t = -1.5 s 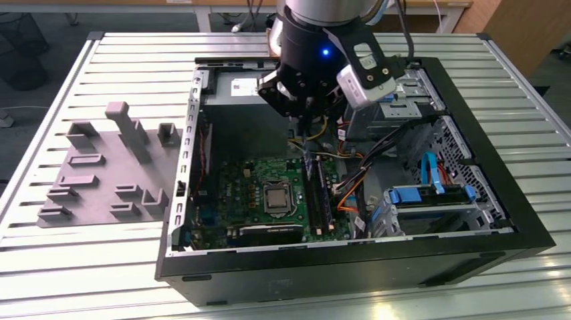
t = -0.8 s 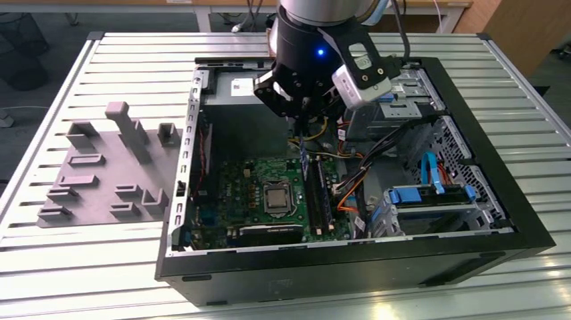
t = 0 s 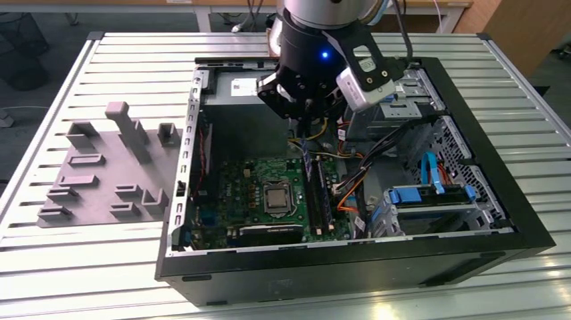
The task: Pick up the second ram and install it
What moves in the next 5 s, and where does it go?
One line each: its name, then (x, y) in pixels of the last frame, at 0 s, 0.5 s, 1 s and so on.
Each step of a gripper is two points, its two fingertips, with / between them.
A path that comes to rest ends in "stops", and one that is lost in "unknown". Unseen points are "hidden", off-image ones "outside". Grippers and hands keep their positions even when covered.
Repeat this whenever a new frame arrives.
RAM stick: (307, 157) (308, 159) (309, 161) (310, 162) (310, 165) (311, 169) (311, 173) (312, 175) (312, 177) stops
black robot gripper: (302, 148)/(310, 148) (304, 150)/(311, 150) (305, 152)/(312, 152) (306, 155)/(313, 155) (306, 159)/(313, 159) (307, 163)/(314, 163) (307, 167)/(314, 167) (307, 170)/(314, 170) (308, 172)/(315, 172) stops

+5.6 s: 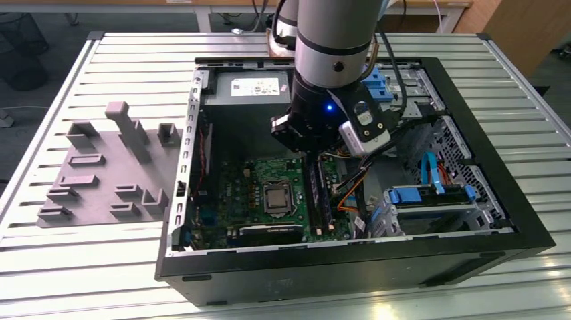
RAM stick: (313, 182) (314, 183) (315, 184) (315, 186) (315, 187) (315, 188) (314, 189) (314, 190) stops
black robot gripper: (309, 179)/(316, 179) (310, 179)/(317, 179) (310, 181)/(318, 181) (310, 182)/(318, 182) (310, 184)/(318, 184) (310, 185)/(318, 185) (310, 186)/(318, 186) (310, 188)/(318, 188) stops

